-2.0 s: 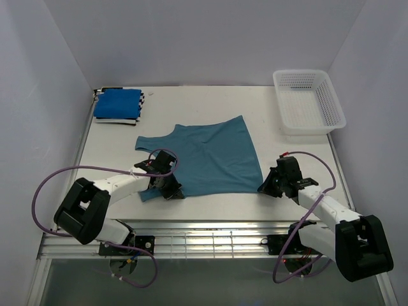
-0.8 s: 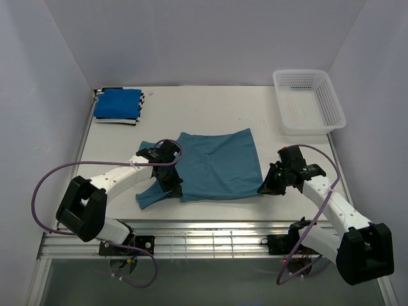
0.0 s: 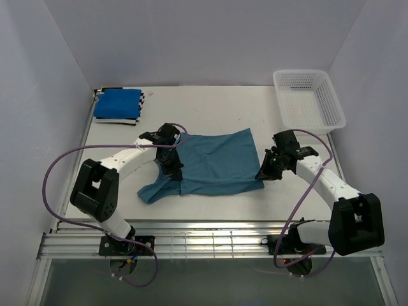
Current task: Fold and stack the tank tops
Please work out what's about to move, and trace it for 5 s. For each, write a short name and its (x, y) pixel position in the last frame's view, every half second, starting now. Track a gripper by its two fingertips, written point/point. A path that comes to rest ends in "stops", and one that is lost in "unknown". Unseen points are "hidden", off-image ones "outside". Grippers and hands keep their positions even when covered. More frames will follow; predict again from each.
robot's left gripper: (182, 178)/(182, 178) (182, 173)/(182, 173) (173, 172)/(192, 165) (141, 191)/(161, 180) (136, 200)/(154, 189) (144, 191)/(144, 190) (145, 182)/(145, 182) (142, 182)/(145, 180) (137, 174)/(149, 166) (166, 166)/(184, 156) (184, 170)/(192, 165)
robot's right gripper: (257, 178)/(257, 178) (257, 173)/(257, 173) (250, 166)/(261, 170) (252, 161)/(265, 163) (250, 165)/(264, 167) (251, 167)/(260, 169) (258, 166)/(258, 166) (257, 162)/(257, 162) (252, 159)/(262, 160) (242, 157)/(259, 158) (236, 161)/(251, 163)

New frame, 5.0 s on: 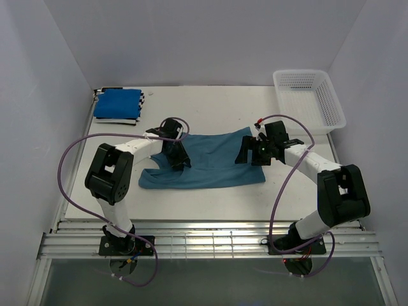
robot's left gripper: (185, 169)/(191, 166) (185, 166)/(185, 166) (175, 168)/(185, 162) (171, 133)/(189, 124) (173, 131)/(189, 127) (180, 133)/(186, 131) (184, 133)/(184, 133) (178, 134)/(178, 134) (178, 133)/(178, 133) (178, 130)/(178, 130) (178, 124)/(178, 124)
robot's right gripper: (236, 162)/(251, 164) (237, 164)/(252, 166) (237, 161)/(253, 163) (236, 122)/(253, 123) (238, 117)/(255, 117) (241, 118)/(257, 119) (241, 119)/(258, 120) (238, 122)/(255, 124) (239, 125)/(247, 126) (243, 124)/(243, 124) (246, 117)/(247, 117)

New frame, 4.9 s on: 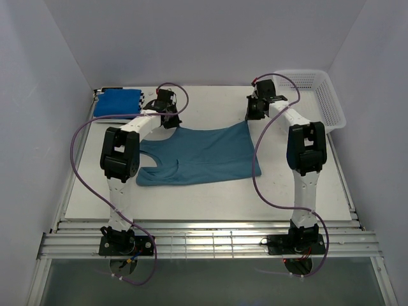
teal tank top: (203, 156) (203, 156) (202, 159) (202, 162) (202, 162) (202, 163) (201, 163) (201, 163) (200, 164) (205, 159) (205, 153)
robot's left gripper: (178, 125)/(178, 125) (178, 127)/(178, 127) (179, 134)/(179, 134) (178, 145)/(178, 145) (181, 153)/(181, 153) (173, 164)/(184, 160) (169, 150)/(186, 143) (183, 158)/(199, 150) (184, 156)/(199, 147) (203, 133)/(217, 127) (211, 131)/(225, 127)
robot's right gripper: (246, 119)/(247, 119) (249, 122)/(249, 122) (251, 130)/(252, 130) (254, 138)/(254, 138) (254, 145)/(254, 145) (254, 147)/(256, 147) (244, 138)/(260, 139) (230, 144)/(245, 144) (232, 155)/(246, 156) (223, 183)/(238, 185) (203, 190)/(216, 195)

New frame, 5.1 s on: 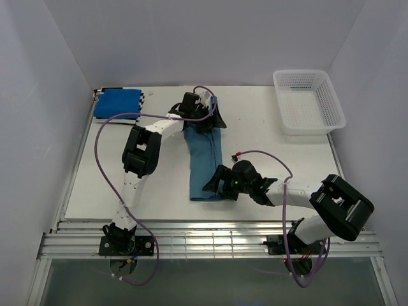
teal tank top: (205, 152) (207, 153) (207, 153) (207, 153) (207, 153) (209, 157) (211, 161) stops
robot's left gripper: (212, 131)/(226, 128) (213, 135)/(227, 134) (200, 133)/(217, 131) (177, 199)/(194, 191) (193, 196)/(201, 192) (193, 203)/(195, 202) (181, 198)/(200, 191) (197, 190)/(215, 187) (199, 194)/(216, 192) stops
robot's right gripper: (203, 189)/(217, 194) (209, 187)/(224, 192) (219, 189)/(236, 191) (227, 189)/(245, 191) (230, 189)/(236, 190) (233, 204)/(233, 205) (222, 178)/(235, 178) (210, 126)/(228, 126) (206, 117)/(223, 117) (206, 114)/(220, 113) (209, 111)/(224, 111)

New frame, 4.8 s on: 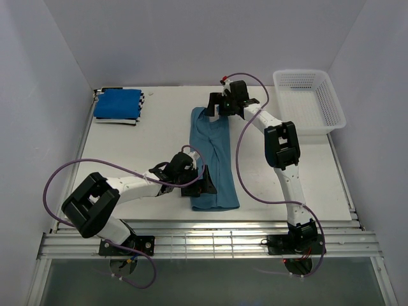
teal tank top: (212, 160) (213, 159) (213, 159) (213, 159) (213, 159) (213, 159) (213, 159) (212, 152) (212, 144) (211, 140) (210, 139)
robot's left gripper: (200, 195)/(216, 192) (201, 196)/(217, 193) (201, 195)/(217, 192) (192, 191)/(210, 188) (184, 209)/(201, 203) (195, 208)/(197, 207) (195, 210)/(195, 210) (203, 181)/(203, 181) (197, 152)/(197, 152) (196, 143)/(196, 143) (189, 143)/(204, 136)
robot's right gripper: (206, 114)/(220, 113) (212, 109)/(228, 110) (211, 109)/(226, 109) (228, 120)/(243, 119) (232, 193)/(248, 195) (234, 203)/(238, 203) (238, 205)/(238, 205) (232, 177)/(232, 177) (231, 146)/(231, 146) (228, 136)/(228, 136) (223, 133)/(235, 136)

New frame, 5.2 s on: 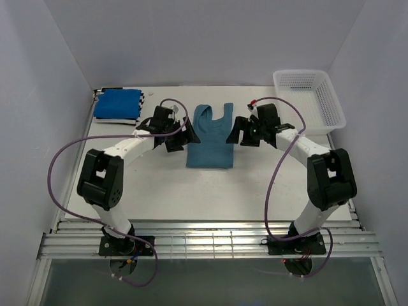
teal tank top: (210, 139) (210, 139) (210, 139) (211, 145) (211, 156) (212, 156) (213, 149) (214, 147) (216, 145) (219, 145) (222, 146)
robot's left gripper: (184, 148)/(200, 141) (183, 172)/(196, 165) (193, 166)/(195, 165) (191, 170)/(191, 170) (190, 172)/(190, 172) (193, 146)/(193, 146) (193, 133)/(193, 133) (187, 133)/(202, 126) (189, 149)/(204, 144) (199, 151)/(212, 147) (206, 152)/(209, 152)
robot's right gripper: (227, 142)/(240, 144) (228, 168)/(235, 170) (227, 166)/(231, 167) (231, 171)/(231, 171) (237, 180)/(237, 180) (241, 156)/(241, 156) (240, 136)/(241, 136) (237, 126)/(247, 129) (243, 142)/(253, 143) (244, 140)/(255, 141) (245, 139)/(256, 141)

